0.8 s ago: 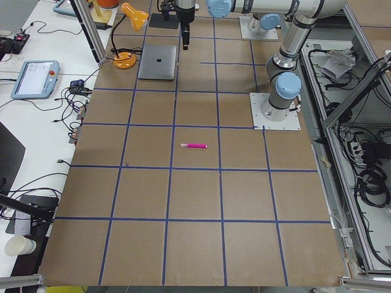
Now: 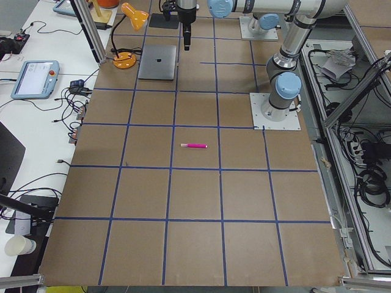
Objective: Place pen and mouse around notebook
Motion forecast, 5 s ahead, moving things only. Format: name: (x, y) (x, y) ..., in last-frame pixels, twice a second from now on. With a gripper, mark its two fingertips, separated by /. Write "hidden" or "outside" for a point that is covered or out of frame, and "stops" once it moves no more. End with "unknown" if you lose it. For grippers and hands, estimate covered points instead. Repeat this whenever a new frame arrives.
pink pen: (194, 146) (194, 146) (194, 146) (194, 146) (194, 146) (194, 146) (193, 143) (192, 140) (189, 128) (185, 100) (189, 86)
white computer mouse: (191, 6) (191, 6) (191, 6) (191, 6) (191, 6) (191, 6) (185, 6) (179, 5) (172, 9) (164, 18) (164, 18)
left gripper: outside outside outside outside (189, 8)/(189, 3) (192, 9)/(192, 4) (186, 9)/(186, 3) (181, 9)/(180, 3) (174, 12)/(173, 7) (167, 19)/(166, 14) (171, 14)/(170, 9)
right gripper: (187, 50)/(187, 46) (190, 82)/(190, 77) (193, 115)/(193, 108) (193, 138)/(193, 131) (193, 151)/(193, 143) (194, 152)/(194, 143) (195, 148)/(194, 141) (195, 143)/(193, 138) (193, 129)/(190, 126) (188, 100)/(185, 98) (192, 85)/(188, 83)

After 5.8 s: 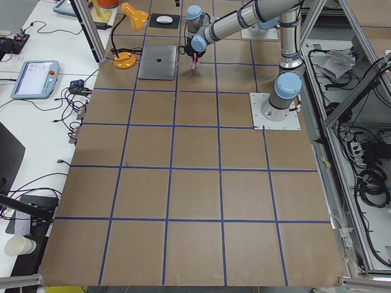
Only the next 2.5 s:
right gripper: (197, 60)/(194, 59) (199, 60)/(191, 59) (199, 58)/(188, 55) (195, 53)/(184, 47) (188, 50)/(183, 45) (182, 48)/(182, 43)

